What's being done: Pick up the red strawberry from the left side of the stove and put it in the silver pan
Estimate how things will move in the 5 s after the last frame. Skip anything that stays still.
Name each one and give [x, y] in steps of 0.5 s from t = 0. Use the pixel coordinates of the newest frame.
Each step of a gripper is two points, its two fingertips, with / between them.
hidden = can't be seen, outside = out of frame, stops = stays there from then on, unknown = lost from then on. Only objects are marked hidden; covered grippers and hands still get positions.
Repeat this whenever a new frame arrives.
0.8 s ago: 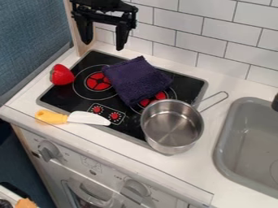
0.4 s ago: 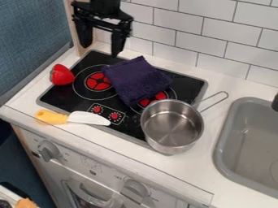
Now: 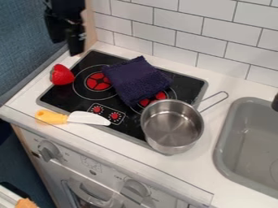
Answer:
red strawberry: [62, 75] [62, 75] [62, 76] [62, 76] [63, 76] [66, 68] [99, 79] [131, 91] [163, 102] [164, 113] [166, 116]
black gripper: [56, 42]/[75, 55] [57, 54]/[73, 67] [58, 65]/[71, 79] [58, 74]/[69, 89] [58, 74]/[69, 89] [62, 66]/[73, 82] [94, 77]/[106, 95] [126, 88]/[139, 108] [158, 99]/[172, 120] [159, 109]/[173, 130] [160, 112]/[175, 133]

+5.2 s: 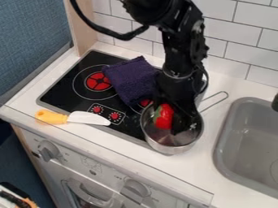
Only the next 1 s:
red strawberry: [167, 117] [173, 123] [177, 124]
black gripper: [161, 112]/[176, 134] [154, 105]/[174, 128] [132, 66]/[160, 79]

